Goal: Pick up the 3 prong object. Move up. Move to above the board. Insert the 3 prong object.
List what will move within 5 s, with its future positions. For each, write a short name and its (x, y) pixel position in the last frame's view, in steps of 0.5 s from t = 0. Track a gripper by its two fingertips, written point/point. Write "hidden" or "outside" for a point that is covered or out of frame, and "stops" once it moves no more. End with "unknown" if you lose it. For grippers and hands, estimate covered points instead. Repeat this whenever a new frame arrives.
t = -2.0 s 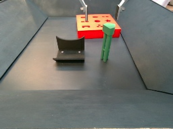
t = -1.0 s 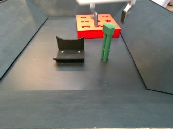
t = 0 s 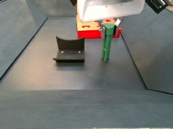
green three-prong object: (107, 41) (107, 41) (106, 40) (106, 32) (109, 21) (108, 12) (103, 6) hidden hidden (95, 2) (96, 6)
gripper: (104, 37)/(113, 35) (103, 36)/(112, 34) (102, 36)/(112, 35) (103, 28)/(113, 27) (105, 14)/(116, 13) outside outside outside outside outside outside

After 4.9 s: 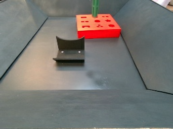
green three-prong object: (95, 5) (96, 10) (99, 9) (99, 9) (100, 10) (102, 12) (101, 12) (100, 12) (102, 12) stops
gripper: outside (95, 1)/outside outside outside (97, 0)/(105, 1) (99, 3)/(107, 3) (98, 3)/(105, 3) (96, 3)/(104, 4) (99, 4)/(107, 4) stops

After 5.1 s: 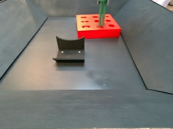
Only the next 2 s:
gripper: (99, 4)/(107, 4) (99, 3)/(106, 4) (99, 4)/(106, 4) (98, 4)/(106, 5) (97, 9)/(105, 10)

